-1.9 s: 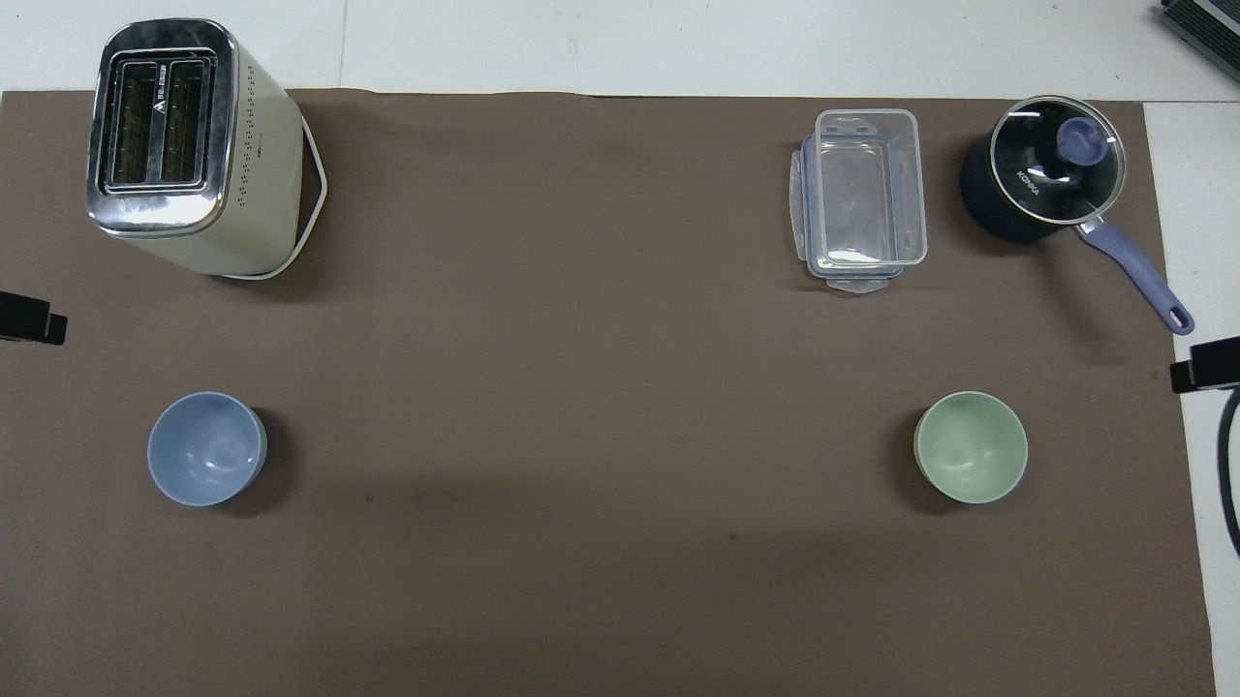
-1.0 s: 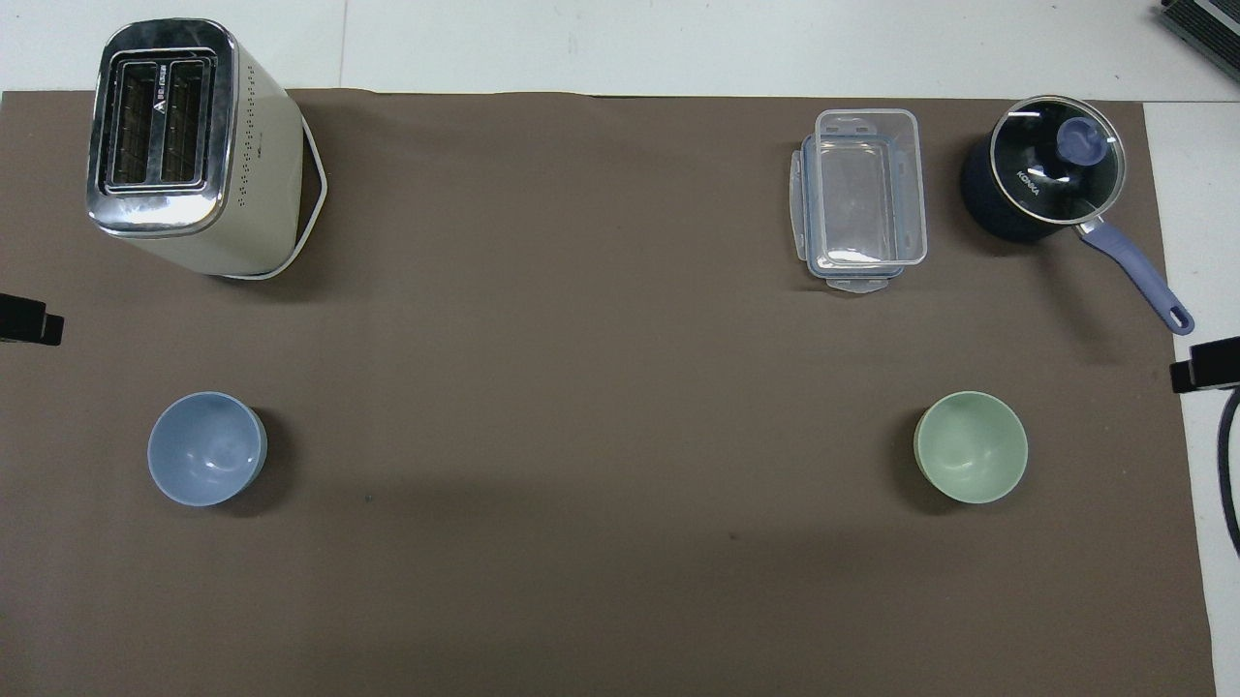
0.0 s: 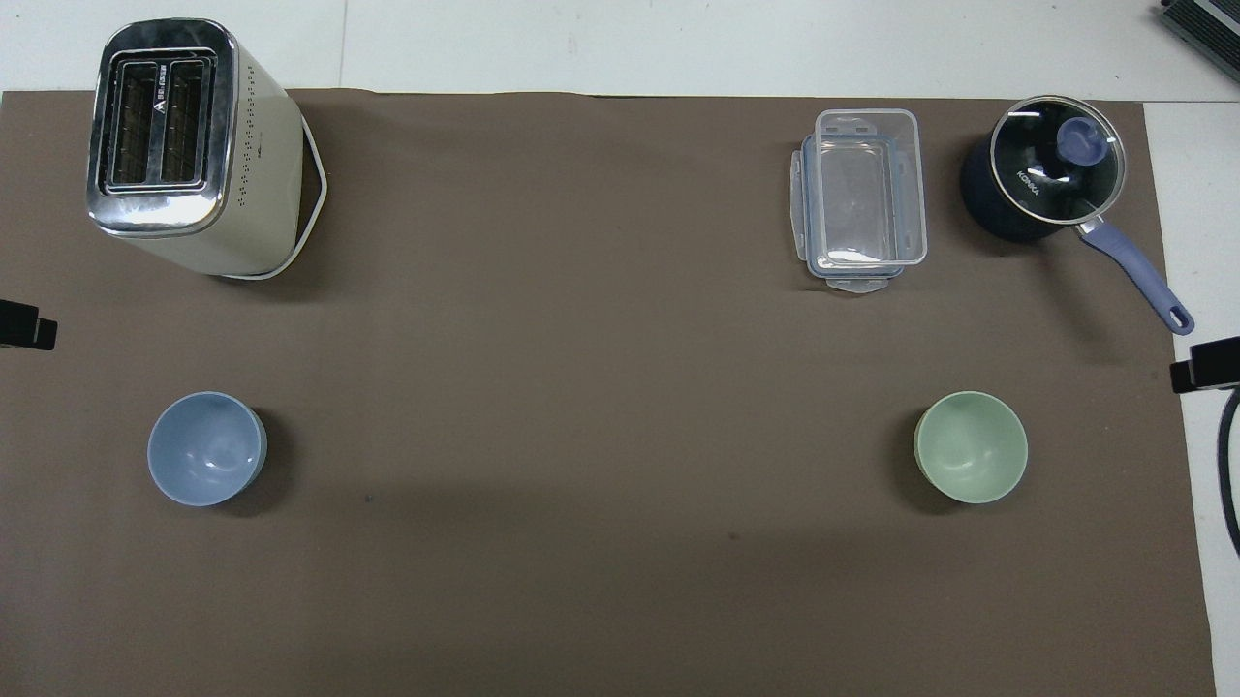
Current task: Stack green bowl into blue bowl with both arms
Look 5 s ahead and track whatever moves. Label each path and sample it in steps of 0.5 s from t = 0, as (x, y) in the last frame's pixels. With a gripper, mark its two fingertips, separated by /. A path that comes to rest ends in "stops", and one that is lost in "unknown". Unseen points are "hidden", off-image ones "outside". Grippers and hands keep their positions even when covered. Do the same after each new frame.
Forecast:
robot's left gripper: (33, 332)/outside (27, 333)/outside (22, 333)/outside (22, 333)/outside (24, 333)/outside (25, 333)/outside (25, 333)/outside (25, 336)/outside (42, 361)/outside (41, 390)/outside (68, 413)/outside

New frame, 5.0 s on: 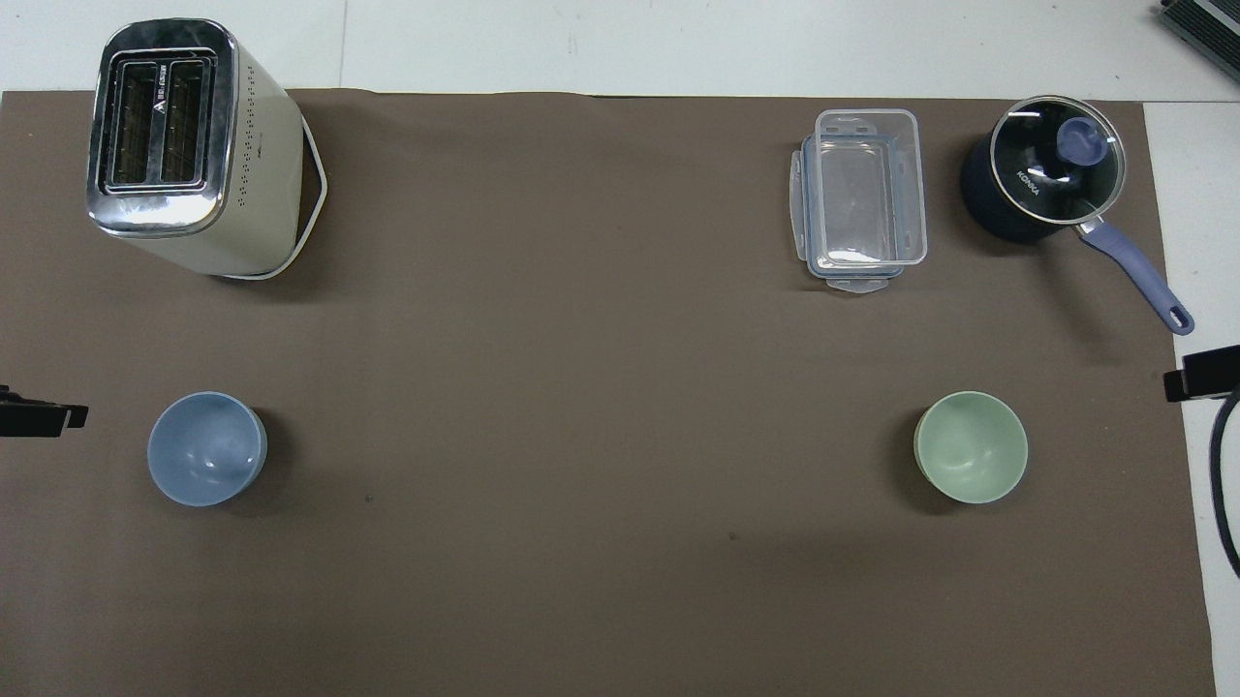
blue bowl: (207, 449) (207, 449) (207, 449) (208, 450) (210, 451) (213, 448) (308, 437) (530, 449) (577, 445) stops
robot's left gripper: (72, 415)/outside (136, 423)/(74, 410) (172, 432)/(122, 424) (175, 439)/(153, 435) (169, 440)/(166, 439) (183, 430)/(180, 429) (348, 423)/(345, 423) (491, 447)/(488, 447) (531, 438)/(528, 438) (541, 432)/(518, 432) (503, 390)/(430, 390)
robot's right gripper: outside/(1176, 386) outside/(1175, 387) outside/(1175, 387) outside/(1175, 387) outside/(1176, 388) outside/(1181, 399) (1200, 392)/(1099, 390) (1145, 400)/(1056, 397) (1101, 414)/(1026, 417) (1061, 423)/(991, 428) (1047, 428)/(985, 435)

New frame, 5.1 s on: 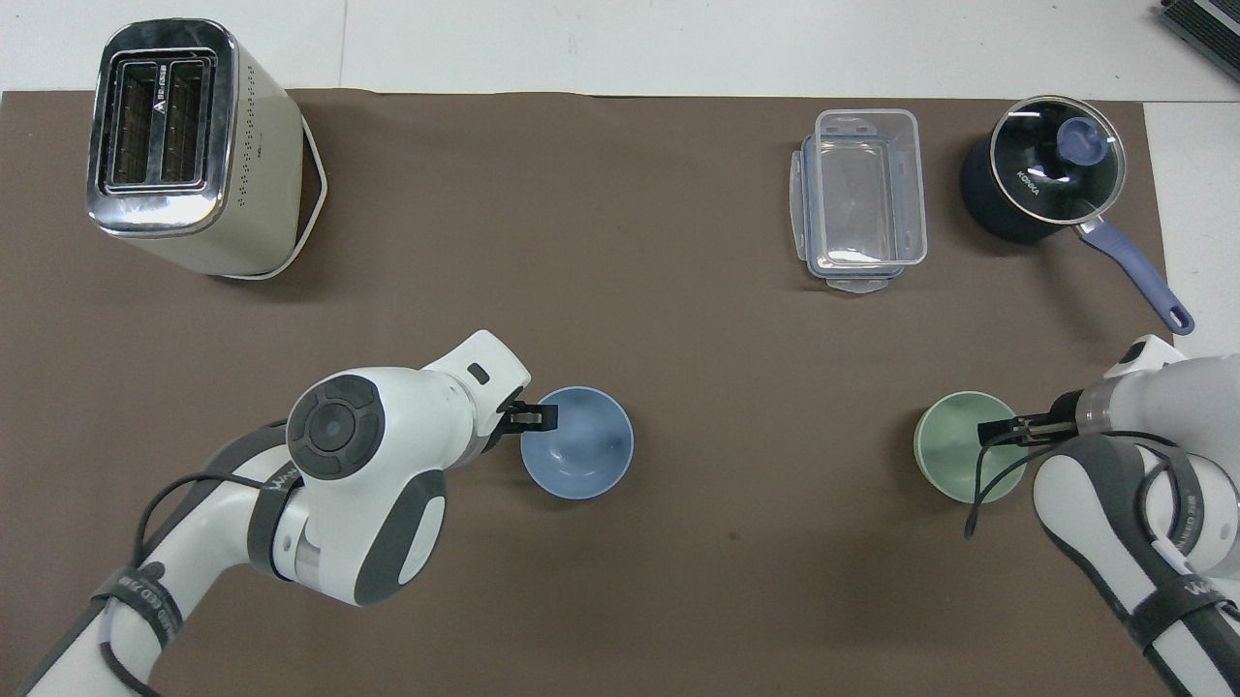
green bowl: (971, 447) (971, 440) (986, 425) (955, 407) (837, 403) (694, 417) (627, 438) (578, 448) stops
robot's left gripper: (471, 377)/(394, 377) (278, 306)/(182, 299) (94, 294)/outside (87, 314)/outside (73, 304)/outside stops
robot's right gripper: (1041, 429)/(988, 435) (1016, 431)/(1011, 431) (1047, 413)/(1043, 414) (1035, 387)/(1030, 387) (907, 395)/(903, 396) (749, 415)/(745, 415) (684, 436)/(680, 436) (635, 451)/(631, 451) stops

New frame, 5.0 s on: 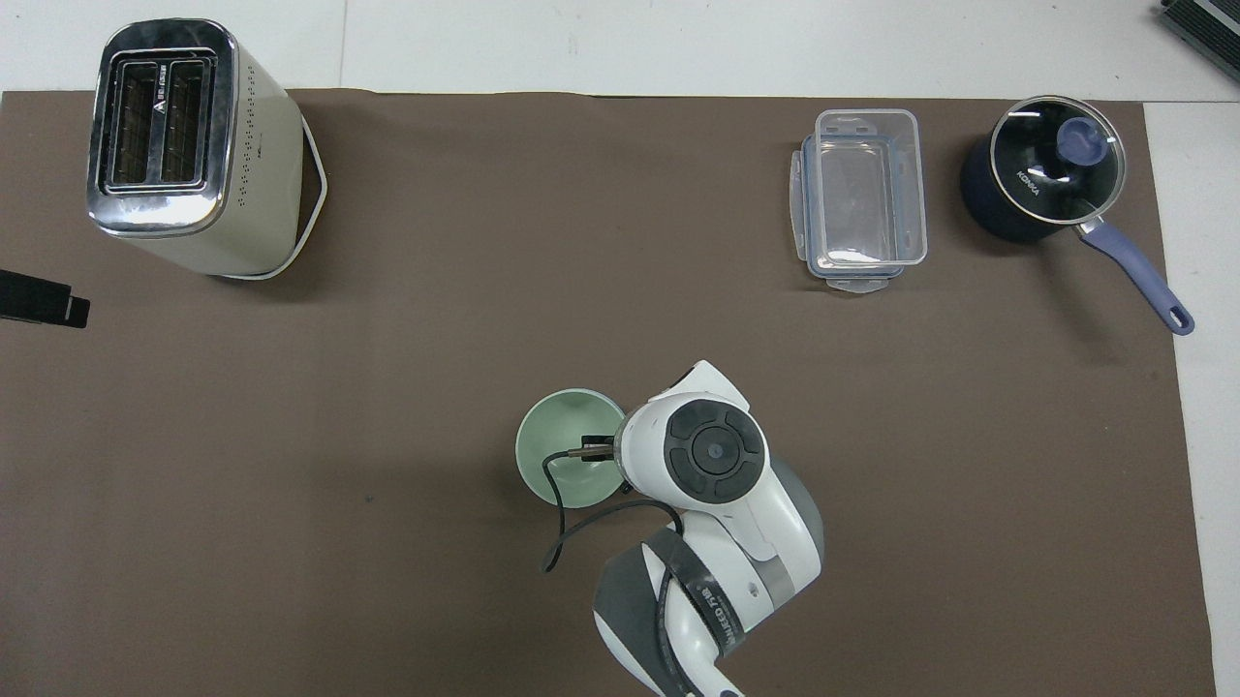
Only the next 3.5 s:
robot's right gripper: (631, 447)/(627, 447) (634, 443)/(631, 443) (638, 443)/(626, 443) (685, 410)/(620, 407) (828, 372)/(746, 365) (1018, 360)/(925, 347) (1151, 337)/(1049, 314) outside/(1165, 344)

